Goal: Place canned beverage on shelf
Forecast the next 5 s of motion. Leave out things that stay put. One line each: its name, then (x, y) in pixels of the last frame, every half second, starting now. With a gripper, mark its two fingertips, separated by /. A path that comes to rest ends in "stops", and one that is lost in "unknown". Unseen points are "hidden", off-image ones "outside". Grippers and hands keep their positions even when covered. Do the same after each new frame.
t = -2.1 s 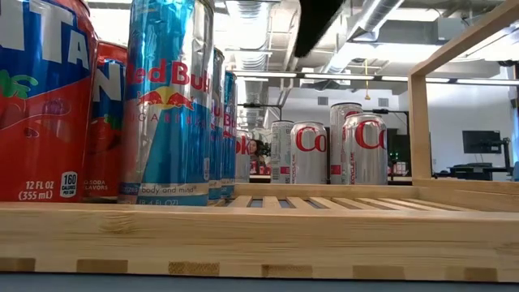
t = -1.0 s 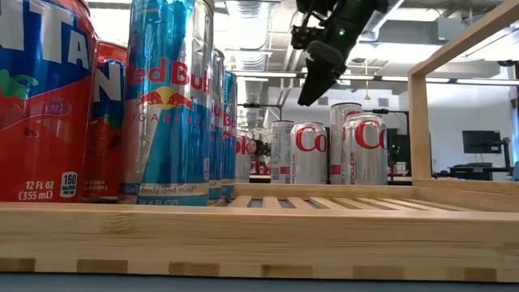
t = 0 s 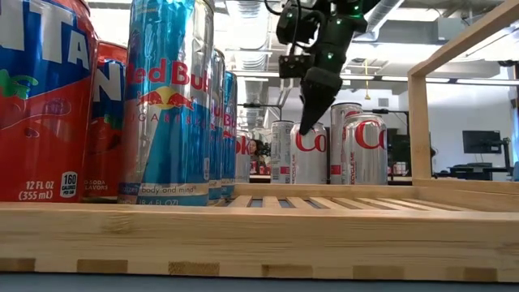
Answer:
silver Diet Coke can: (309, 155) (311, 155) (285, 148) (290, 148) (288, 149) (285, 150) (283, 152) (283, 152) (286, 152) (291, 134) (293, 102)
robot's right gripper: (300, 132)/(299, 132) (301, 136)/(304, 135) (276, 124)/(292, 128) (277, 123)/(293, 127) (269, 117)/(284, 122) (275, 92)/(268, 93) (280, 106)/(272, 105) (286, 135)/(274, 129) (285, 136)/(279, 132) (283, 103)/(285, 104) (292, 62)/(298, 72)

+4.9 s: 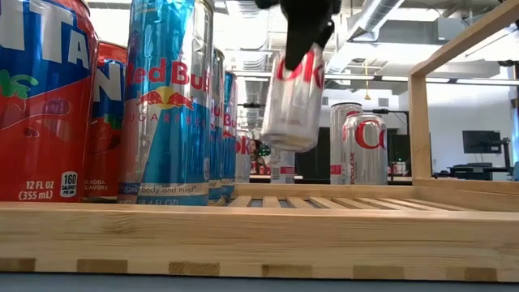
silver Diet Coke can: (294, 97) (292, 122) (284, 125) (280, 133) (279, 137) (280, 135) (279, 132) (279, 133) (282, 136) stops
robot's right gripper: (294, 70)/(300, 78) (292, 91)/(300, 98) (283, 95)/(292, 103) (282, 103)/(292, 109) (281, 108)/(287, 113) (283, 109)/(284, 113) (280, 100)/(282, 105) (282, 101)/(282, 104) (281, 98)/(280, 103) (260, 77)/(263, 88) (295, 41)/(294, 50)

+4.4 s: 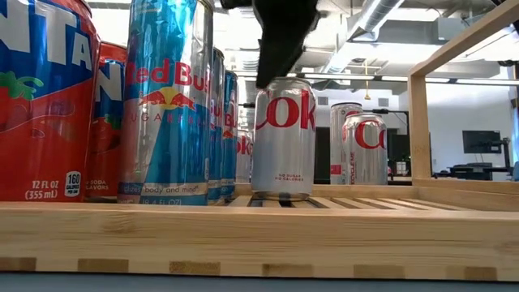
white Celsius Peach Vibe can: (346, 145) (346, 145) (346, 145) (346, 145) (346, 145) (346, 145) (346, 145) (346, 145) (341, 136) (331, 92) (343, 46)
robot's right gripper: (264, 87)/(266, 96) (294, 44)/(293, 52) (328, 63)/(332, 67) (336, 105)/(337, 105) (341, 95)/(337, 98) (342, 95)/(335, 98) (354, 120)/(346, 119) (345, 122)/(338, 121) (344, 119)/(341, 118) (336, 70)/(336, 72) (349, 4)/(348, 16)

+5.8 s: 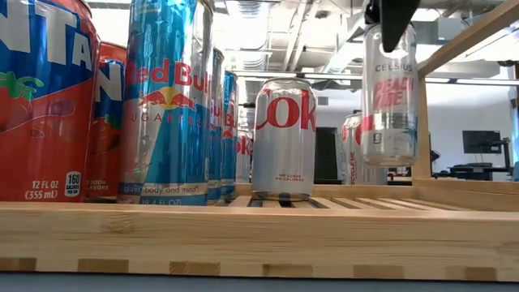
white Celsius Peach Vibe can: (390, 94) (380, 110) (371, 127) (372, 127) (377, 129) stops
robot's right gripper: (388, 54)/(384, 63) (385, 74)/(379, 80) (371, 83)/(365, 88) (370, 84)/(364, 87) (375, 93)/(367, 95) (377, 87)/(368, 91) (376, 85)/(365, 90) (366, 63)/(356, 74) (340, 17)/(336, 28) (350, 61)/(350, 67) (365, 91)/(357, 95)

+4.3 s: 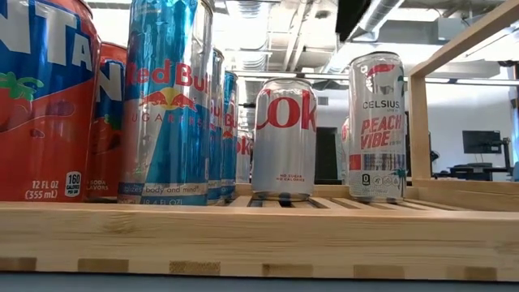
silver Diet Coke can: (365, 152) (365, 152) (365, 152) (365, 152) (365, 152) (362, 152) (361, 152) (363, 152) (365, 152) (362, 152) (341, 152)
robot's right gripper: (339, 35)/(341, 42) (358, 84)/(357, 88) (353, 95)/(345, 99) (351, 93)/(341, 97) (370, 123)/(356, 122) (362, 126)/(349, 126) (358, 110)/(345, 112) (367, 121)/(351, 120) (371, 131)/(354, 131) (359, 132)/(364, 133) (317, 130)/(334, 134)

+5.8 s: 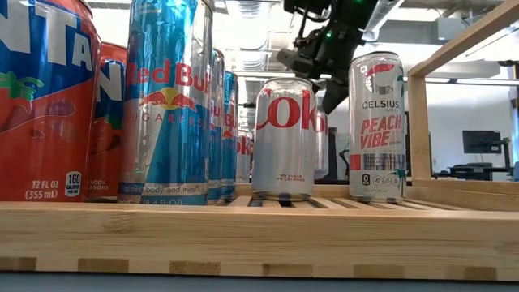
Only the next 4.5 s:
silver Diet Coke can: (309, 144) (311, 138) (311, 148) (310, 157) (305, 157) (299, 157) (301, 157) (307, 157) (307, 157) (312, 157)
robot's right gripper: (297, 114)/(315, 116) (305, 109)/(326, 112) (310, 117)/(331, 119) (298, 138)/(318, 136) (288, 133)/(309, 132) (284, 131)/(307, 129) (269, 107)/(292, 104) (315, 97)/(300, 94) (311, 109)/(295, 107) (316, 144)/(297, 140)

